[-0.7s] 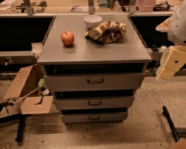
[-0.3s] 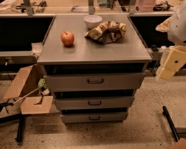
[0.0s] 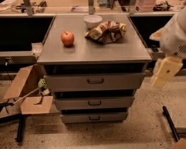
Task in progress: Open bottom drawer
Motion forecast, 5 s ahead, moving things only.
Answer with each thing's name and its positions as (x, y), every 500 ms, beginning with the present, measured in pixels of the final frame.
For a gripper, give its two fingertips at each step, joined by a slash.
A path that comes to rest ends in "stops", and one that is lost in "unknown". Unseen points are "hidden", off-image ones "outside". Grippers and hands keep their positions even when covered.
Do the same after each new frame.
white robot gripper with yellow fingers: (150, 38)/(153, 90) (122, 69)/(127, 118) (113, 82)/(119, 130) (112, 90)/(119, 135) (106, 103)/(115, 141) (104, 115)/(113, 146) (104, 123)/(112, 148) (103, 120)/(110, 146) (103, 117)/(109, 142) (103, 116)/(107, 140) (103, 115)/(108, 138)

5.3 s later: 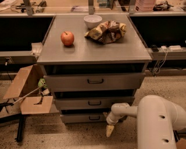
gray bottom drawer with black handle: (94, 116) (94, 116) (94, 116) (94, 116) (94, 118) (94, 121) (94, 121) (94, 121) (94, 121) (94, 121) (94, 123)
white robot gripper with yellow fingers: (103, 113)/(108, 136) (104, 111)/(108, 135) (104, 111)/(108, 134) (104, 111)/(106, 132) (104, 113)/(105, 128) (104, 119)/(105, 127) (104, 120)/(105, 129) (104, 116)/(106, 130) (104, 113)/(108, 135) (106, 118)/(111, 142) (107, 123)/(110, 143)

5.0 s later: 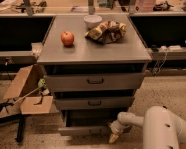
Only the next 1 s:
gray bottom drawer with black handle: (94, 123) (95, 125) (95, 129)
white robot gripper with yellow fingers: (107, 123)/(110, 143) (108, 127)/(109, 139) (108, 135)/(110, 143)

